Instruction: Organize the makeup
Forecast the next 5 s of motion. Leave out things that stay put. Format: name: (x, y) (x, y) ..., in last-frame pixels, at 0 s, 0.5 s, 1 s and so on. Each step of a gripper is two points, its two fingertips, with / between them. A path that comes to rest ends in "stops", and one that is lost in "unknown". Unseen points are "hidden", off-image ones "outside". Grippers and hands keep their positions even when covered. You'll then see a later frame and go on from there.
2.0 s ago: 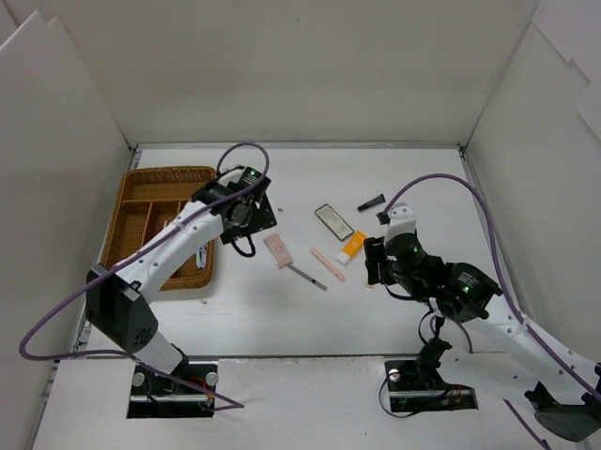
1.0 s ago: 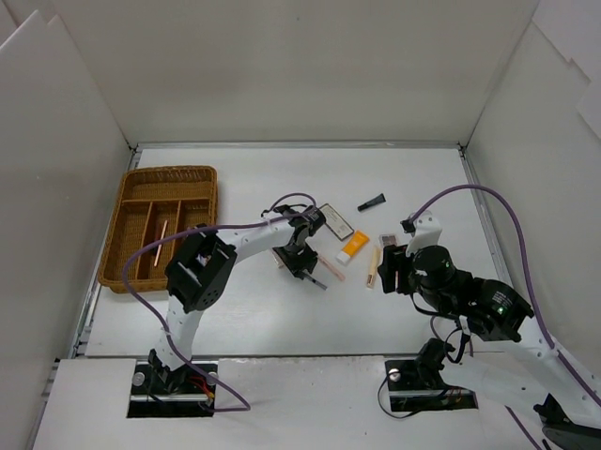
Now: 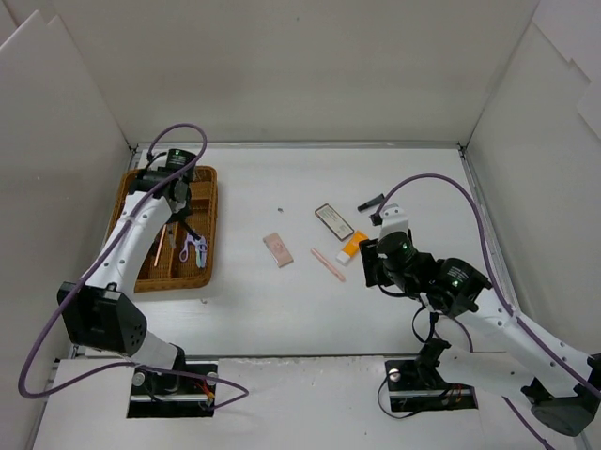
gray makeup pencil: (169, 230) (154, 238) (161, 244) (161, 244) (161, 244) (161, 244) hidden (161, 244) (161, 244) hidden hidden
slim pink makeup stick: (328, 264) (328, 264) (328, 264) (328, 264) (328, 264) (326, 266) hidden (153, 232) (157, 236) (166, 241) hidden
robot's left gripper: (174, 220)/(175, 220) (153, 230)/(157, 230) (176, 218)/(197, 217) (298, 251)/(319, 245) (313, 263)/(328, 256) (321, 268)/(323, 266) (289, 251)/(291, 251) (165, 215)/(166, 214) (158, 225)/(162, 226) (165, 213)/(192, 213) (257, 230)/(287, 225)
robot's right gripper: (367, 267)/(385, 261) (363, 265)/(382, 259) (365, 264)/(384, 258) (373, 264)/(392, 259) (379, 271)/(398, 266) (381, 273)/(400, 267) (378, 273)/(397, 267) (367, 270)/(386, 263) (363, 267)/(381, 261) (361, 264)/(380, 258) (360, 260)/(380, 254)

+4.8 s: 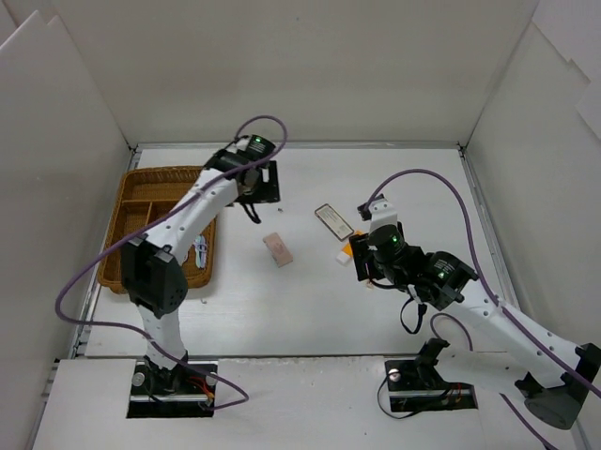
pink rectangular compact: (278, 249) (278, 249) (279, 251) (220, 213) (145, 217) (136, 233) (135, 245) stops
robot's left gripper: (237, 204)/(269, 201) (264, 246)/(291, 240) (277, 254)/(287, 251) (236, 226)/(247, 224) (135, 212)/(147, 211) (124, 228)/(137, 229) (114, 231)/(143, 232) (170, 161)/(203, 160) (242, 203)/(274, 208) (248, 210)/(280, 216) (258, 212)/(288, 218)
robot's right gripper: (359, 261)/(379, 254) (363, 258)/(384, 252) (364, 260)/(385, 254) (362, 261)/(382, 255) (357, 257)/(378, 251) (359, 255)/(380, 248) (363, 254)/(383, 248) (367, 252)/(387, 248) (384, 256)/(403, 258) (384, 263)/(406, 266) (387, 257)/(401, 258)

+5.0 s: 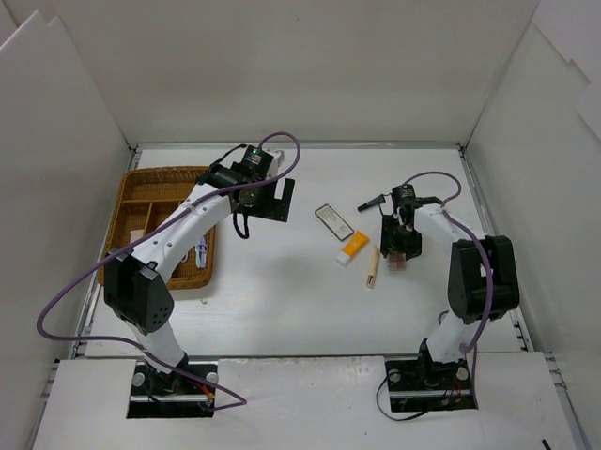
clear eyeshadow palette: (395, 248) (368, 231) (355, 222) (353, 220) (295, 207) (172, 213) hidden hidden hidden hidden hidden
robot's left gripper: (258, 212)/(288, 218) (301, 199)/(322, 197) (335, 204)/(350, 203) (346, 211)/(347, 210) (309, 200)/(310, 200) (154, 189)/(156, 189) (135, 220)/(136, 221) (132, 227)/(133, 227) (127, 228)/(137, 229) (131, 207)/(160, 206) (186, 206)/(219, 200)
robot's right gripper: (387, 257)/(401, 258) (360, 230)/(376, 228) (348, 237)/(363, 234) (344, 234)/(359, 231) (339, 233)/(365, 228) (348, 241)/(375, 236) (347, 246)/(373, 240) (346, 248)/(372, 241) (348, 248)/(375, 241) (347, 236)/(372, 226) (335, 235)/(358, 224)

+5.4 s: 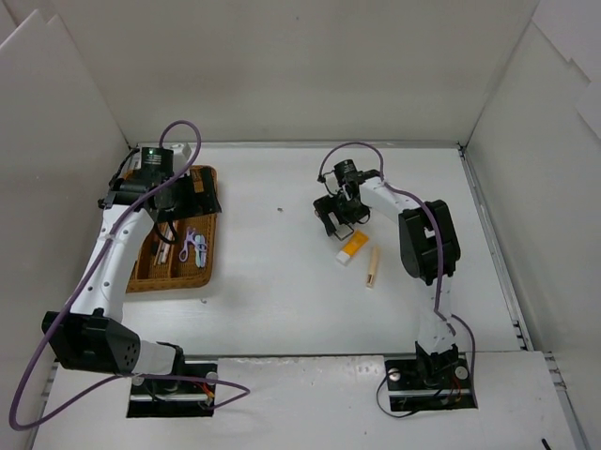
black-rimmed cream palette: (333, 222) (331, 222) (317, 220) (304, 214) (303, 211) (263, 199) (232, 190) hidden hidden hidden hidden
robot's left gripper: (191, 214)/(223, 209) (196, 214)/(227, 208) (237, 208)/(262, 199) (267, 210)/(290, 201) (294, 207)/(298, 206) (287, 205)/(289, 205) (178, 178)/(180, 177) (142, 221)/(144, 221) (129, 228)/(131, 228) (123, 228)/(139, 232) (162, 193)/(191, 194)
robot's right gripper: (330, 234)/(350, 224) (333, 230)/(344, 225) (306, 222)/(318, 215) (298, 228)/(312, 222) (296, 225)/(309, 220) (293, 227)/(318, 217) (330, 235)/(359, 226) (332, 244)/(362, 235) (331, 244)/(361, 236) (336, 245)/(367, 237) (349, 237)/(379, 231)

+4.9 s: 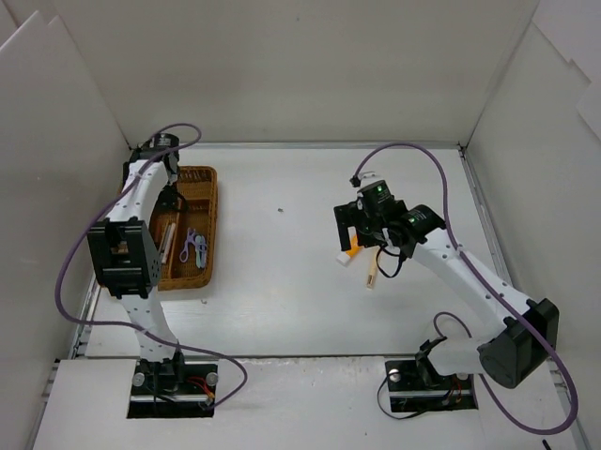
orange tube with white cap: (352, 247) (352, 247) (352, 247) (348, 244) (325, 224) (219, 151) (179, 166) (186, 178) (185, 185) stops
robot's left gripper: (133, 208)/(160, 211) (263, 193)/(289, 201) (320, 244)/(342, 257) (337, 247)/(351, 255) (314, 235)/(322, 238) (198, 157)/(207, 155) (191, 180)/(196, 173) (192, 187)/(195, 179) (189, 191)/(195, 167) (224, 171)/(248, 153) (251, 227)/(278, 221)
robot's right gripper: (343, 242)/(373, 235) (362, 240)/(390, 237) (380, 249)/(410, 248) (388, 259)/(417, 257) (387, 259)/(417, 257) (374, 251)/(404, 247) (367, 245)/(396, 242) (371, 241)/(403, 239) (374, 244)/(401, 249) (370, 264)/(388, 269) (366, 270)/(368, 270)

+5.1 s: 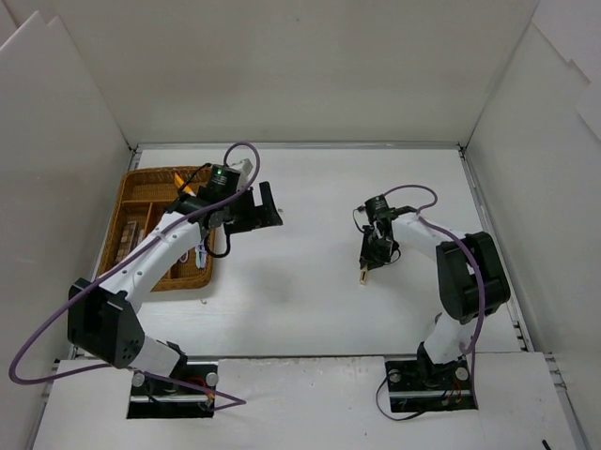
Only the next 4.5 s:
slim beige tube: (365, 263) (346, 250) (333, 239) (329, 236) (282, 216) (190, 180) (168, 179) hidden (170, 187) (170, 187)
robot's left gripper: (256, 227)/(282, 222) (290, 228)/(313, 225) (314, 226)/(331, 224) (332, 228)/(333, 228) (297, 209)/(298, 209) (176, 167)/(176, 166) (155, 182)/(162, 167) (151, 174)/(168, 151) (225, 206)/(254, 200) (229, 229)/(259, 226)
robot's right gripper: (362, 268)/(364, 269) (338, 246)/(340, 246) (331, 245)/(332, 245) (327, 245)/(329, 244) (318, 243)/(345, 234) (338, 232)/(368, 227) (347, 230)/(378, 228) (363, 214)/(387, 221) (359, 200)/(374, 209) (364, 204)/(371, 210)

